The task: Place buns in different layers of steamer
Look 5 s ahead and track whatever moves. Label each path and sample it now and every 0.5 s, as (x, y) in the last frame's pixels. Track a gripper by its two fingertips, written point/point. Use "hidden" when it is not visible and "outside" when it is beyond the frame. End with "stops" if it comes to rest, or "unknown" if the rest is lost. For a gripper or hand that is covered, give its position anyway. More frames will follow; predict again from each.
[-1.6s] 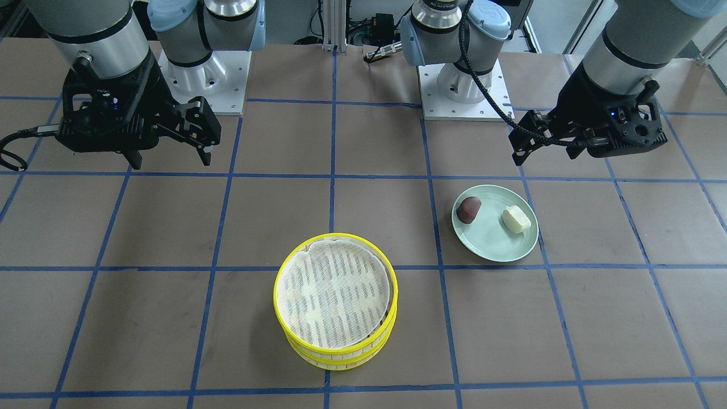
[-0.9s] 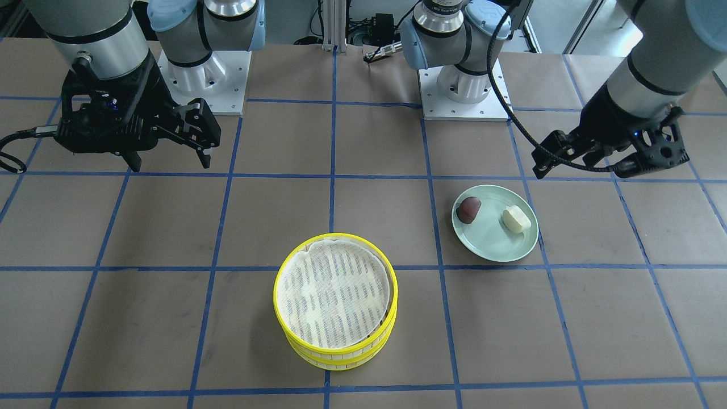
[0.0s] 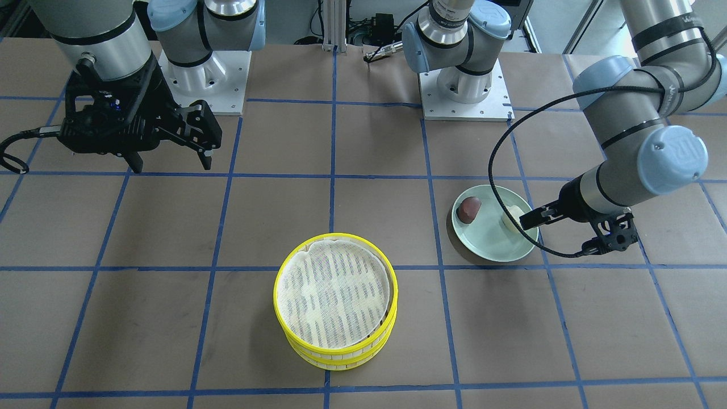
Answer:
white bun: (516, 219) (516, 219) (516, 219) (516, 219) (516, 219) (516, 219) (515, 219) (515, 218) (537, 229) (562, 242) (557, 251)
robot's left gripper: (561, 212)/(524, 225) (550, 213)/(515, 225) (545, 217)/(510, 228) (541, 220)/(508, 232) (538, 222)/(506, 233) (532, 222)/(501, 232) (524, 224)/(503, 231) (518, 229)/(515, 230) (542, 236)/(539, 238) (570, 255)/(567, 256) (571, 265)/(569, 266)
robot's right gripper: (208, 166)/(145, 169) (208, 167)/(145, 170) (208, 167)/(145, 170) (214, 183)/(151, 188) (224, 194)/(162, 199) (225, 194)/(164, 199) (229, 211)/(167, 215) (267, 268)/(211, 273) (290, 297)/(240, 302) (299, 296)/(254, 301) (287, 297)/(267, 300)

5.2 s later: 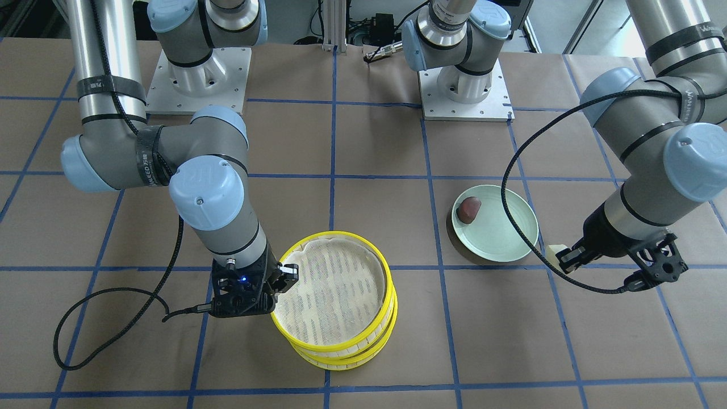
white bun: (556, 254) (499, 269) (443, 284) (398, 303) (352, 322) (322, 335) (328, 336) stops
yellow-rimmed steamer layer: (332, 293) (276, 294) (221, 294) (202, 294) (184, 293) (170, 293) (170, 293) (170, 293) (170, 293) (228, 286) (282, 282)
robot's left gripper: (567, 269)/(564, 270) (535, 282)/(533, 284) (456, 295)/(453, 296) (383, 316)/(380, 316) (363, 317)/(358, 318) (383, 304)/(345, 310) (463, 277)/(420, 287) (538, 231)/(497, 244) (543, 213)/(501, 219) (507, 208)/(468, 206) (499, 210)/(462, 204)
robot's right gripper: (275, 297)/(270, 298) (245, 293)/(241, 294) (162, 299)/(157, 299) (112, 302)/(107, 303) (109, 301)/(104, 302) (107, 301)/(102, 301) (107, 301)/(102, 301) (106, 301)/(101, 302) (105, 301)/(100, 301) (153, 282)/(148, 282) (237, 267)/(232, 267)

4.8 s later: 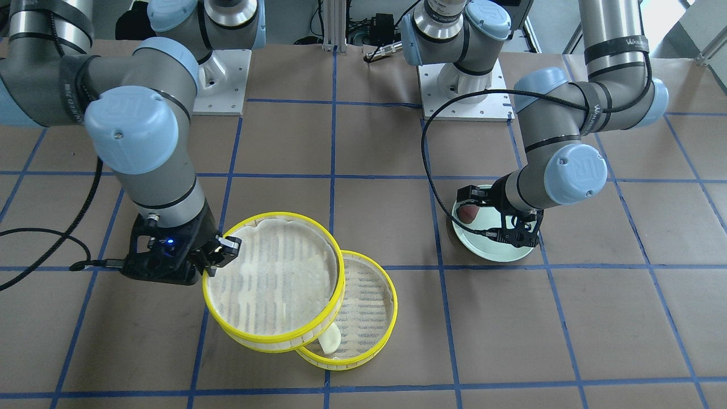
brown bun: (468, 209) (468, 209) (468, 209) (468, 210) (467, 211) (467, 212) (467, 212) (475, 217) (485, 222) (499, 229) (519, 239)
yellow-rimmed steamer layer: (274, 281) (297, 286) (321, 291) (334, 294) stops
robot's left gripper: (501, 208)/(464, 203) (496, 215)/(460, 210) (490, 223)/(455, 218) (492, 217)/(457, 212) (488, 213)/(462, 209) (488, 213)/(462, 209) (486, 213)/(461, 210) (480, 213)/(466, 212) (481, 218)/(476, 218) (502, 227)/(499, 227) (524, 237)/(520, 237)
robot's right gripper: (212, 271)/(208, 271) (260, 278)/(256, 277) (278, 277)/(274, 276) (283, 276)/(279, 274) stops

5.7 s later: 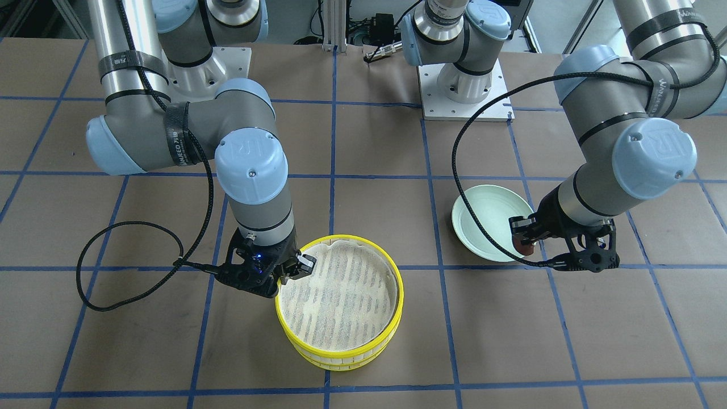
brown bun: (524, 242) (523, 242) (522, 242) (522, 242) (521, 242) (520, 242) (519, 242) (517, 243) (515, 245) (508, 249) (444, 272)
robot's left gripper: (527, 239)/(523, 240) (526, 239)/(522, 240) (526, 239)/(522, 240) (525, 240)/(521, 240) (524, 240)/(521, 240) (523, 240)/(520, 240) (522, 240)/(519, 240) (522, 239)/(518, 240) (522, 242)/(518, 242) (480, 258)/(476, 259) (405, 277)/(402, 277)
robot's right gripper: (285, 278)/(281, 277) (285, 278)/(282, 277) (285, 275)/(281, 274) (285, 275)/(281, 274) (285, 276)/(282, 275) (285, 276)/(282, 275) (290, 275)/(285, 273) (293, 275)/(285, 272) (301, 268)/(256, 255) (238, 214)/(184, 205) (206, 153)/(142, 150)

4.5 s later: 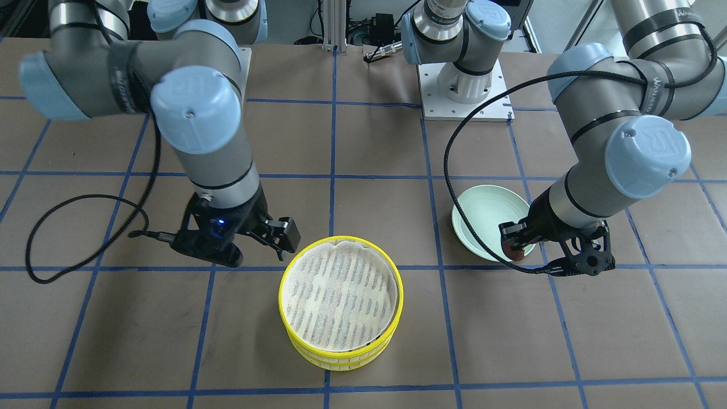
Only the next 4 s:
brown bun: (513, 247) (450, 269) (386, 292) (357, 305) (359, 306) stops
robot's left gripper: (486, 256)/(483, 256) (411, 275)/(408, 276) (368, 295)/(365, 295) (364, 293)/(342, 298) (407, 272)/(360, 281) (531, 227)/(482, 236) (553, 194)/(503, 203) (550, 170)/(500, 178) (551, 160)/(501, 169)
robot's right gripper: (243, 220)/(190, 210) (208, 157)/(145, 154) (200, 144)/(136, 142) (195, 146)/(130, 144) (194, 148)/(129, 146) stops

